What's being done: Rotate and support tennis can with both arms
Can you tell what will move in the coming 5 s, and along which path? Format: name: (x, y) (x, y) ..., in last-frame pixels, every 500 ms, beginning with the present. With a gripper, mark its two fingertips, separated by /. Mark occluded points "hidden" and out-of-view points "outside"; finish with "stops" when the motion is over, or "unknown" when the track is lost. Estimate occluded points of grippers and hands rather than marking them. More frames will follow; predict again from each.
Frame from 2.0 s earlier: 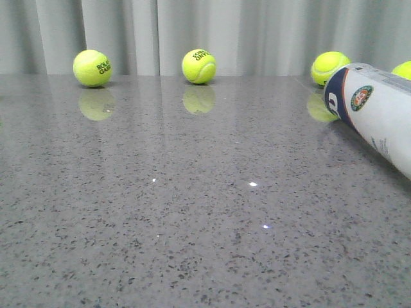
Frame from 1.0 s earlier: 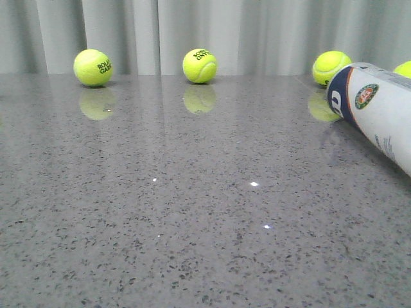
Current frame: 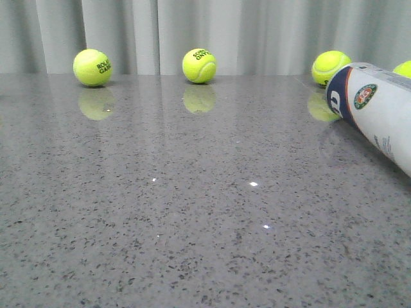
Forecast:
white and blue tennis can: (387, 113) (387, 113) (379, 87) (290, 56) (265, 95) (256, 107) (253, 104) stops
robot's right gripper: outside (396, 114)/outside (378, 109)/outside (277, 100)/(273, 78) (256, 137)/(254, 112) (256, 131)/(254, 102) (284, 23)/(288, 21) outside outside outside outside

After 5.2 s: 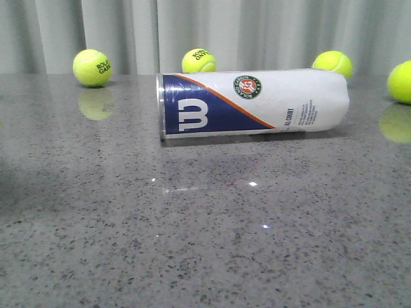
white and blue tennis can: (253, 104) (255, 106) (254, 103) (255, 46) (241, 5) (189, 28) (168, 37) (173, 36) (189, 35) (193, 35) (194, 35)
robot's left gripper: outside (112, 112)/(136, 69) (187, 88)/(203, 53) outside outside outside outside outside outside outside outside

